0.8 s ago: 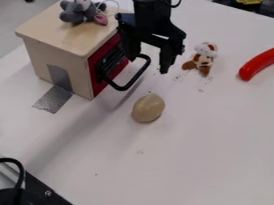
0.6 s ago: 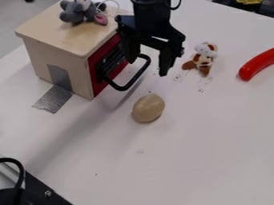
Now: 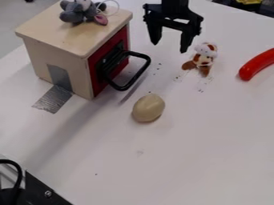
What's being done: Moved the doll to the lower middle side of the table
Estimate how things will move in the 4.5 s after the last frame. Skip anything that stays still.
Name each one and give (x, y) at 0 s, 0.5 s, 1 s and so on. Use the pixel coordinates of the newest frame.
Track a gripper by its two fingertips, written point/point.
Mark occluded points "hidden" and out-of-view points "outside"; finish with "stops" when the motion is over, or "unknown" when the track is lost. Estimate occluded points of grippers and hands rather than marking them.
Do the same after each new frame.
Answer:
brown and white plush doll: (203, 59) (203, 59) (204, 59) (205, 60) (202, 61) (199, 61) (180, 56) (147, 93) (105, 168) (107, 177)
black robot gripper: (155, 45)/(183, 52) (169, 40)/(196, 45) (179, 42)/(206, 49) (188, 46)/(213, 53) (189, 56)/(208, 62) (189, 65)/(204, 71) (171, 61)/(186, 67) (137, 94)/(155, 102) (97, 168)/(113, 177) (90, 171)/(125, 192)

